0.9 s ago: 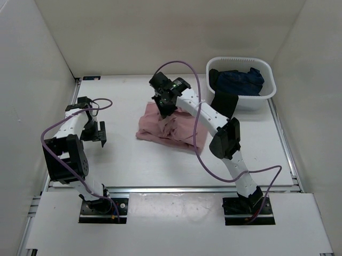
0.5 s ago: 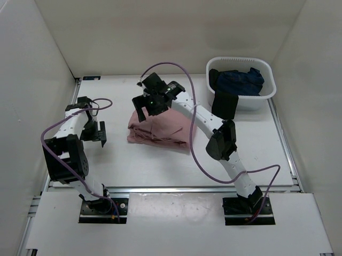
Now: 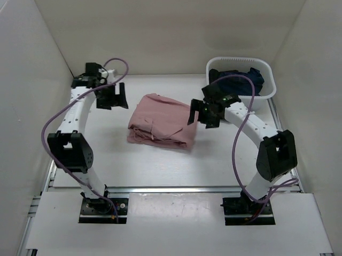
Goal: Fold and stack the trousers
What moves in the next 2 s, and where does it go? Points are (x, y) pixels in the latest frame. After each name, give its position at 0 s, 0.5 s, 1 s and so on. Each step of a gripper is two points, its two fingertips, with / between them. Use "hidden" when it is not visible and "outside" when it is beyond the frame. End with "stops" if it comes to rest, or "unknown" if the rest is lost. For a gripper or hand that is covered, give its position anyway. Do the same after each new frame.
pink trousers: (163, 123) (160, 126) (160, 128) stops
robot's left gripper: (113, 109)/(128, 107) (130, 144)/(143, 146) (126, 147)/(141, 151) (101, 117)/(120, 118) (55, 157)/(75, 149)
robot's right gripper: (188, 124)/(204, 127) (187, 144)/(194, 147) (188, 144)/(194, 147) (208, 124)/(225, 128) (231, 124)/(250, 130)

